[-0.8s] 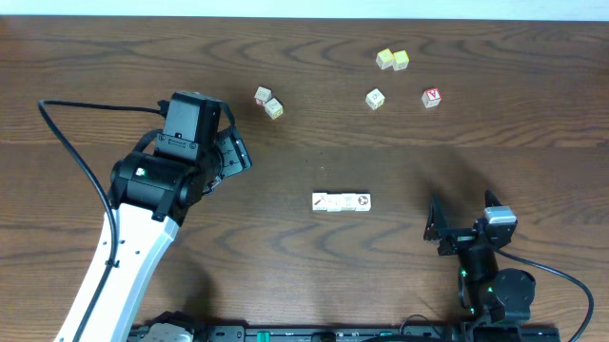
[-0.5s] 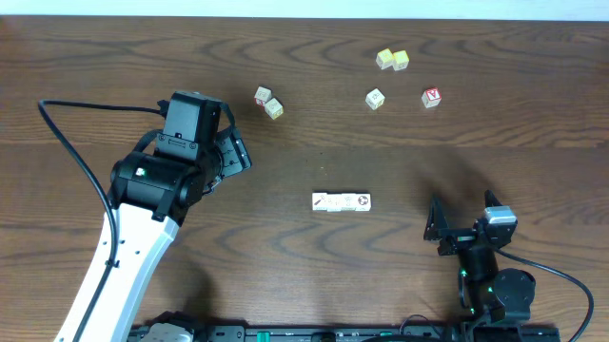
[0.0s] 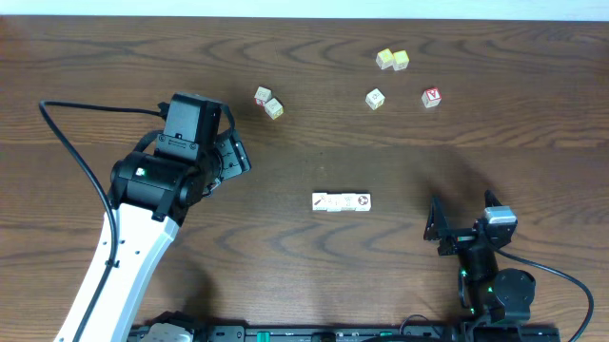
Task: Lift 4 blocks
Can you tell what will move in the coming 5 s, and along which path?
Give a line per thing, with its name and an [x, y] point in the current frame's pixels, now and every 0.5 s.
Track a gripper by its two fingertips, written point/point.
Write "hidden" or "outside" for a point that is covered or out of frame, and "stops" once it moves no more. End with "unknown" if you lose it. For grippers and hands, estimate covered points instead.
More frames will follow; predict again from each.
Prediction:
robot's left gripper: [199, 163]/[236, 149] [193, 178]/[232, 180] [192, 186]/[230, 198] [192, 183]/[232, 197] [182, 192]/[220, 198] [168, 195]/[207, 195] [163, 196]/[201, 194] stops

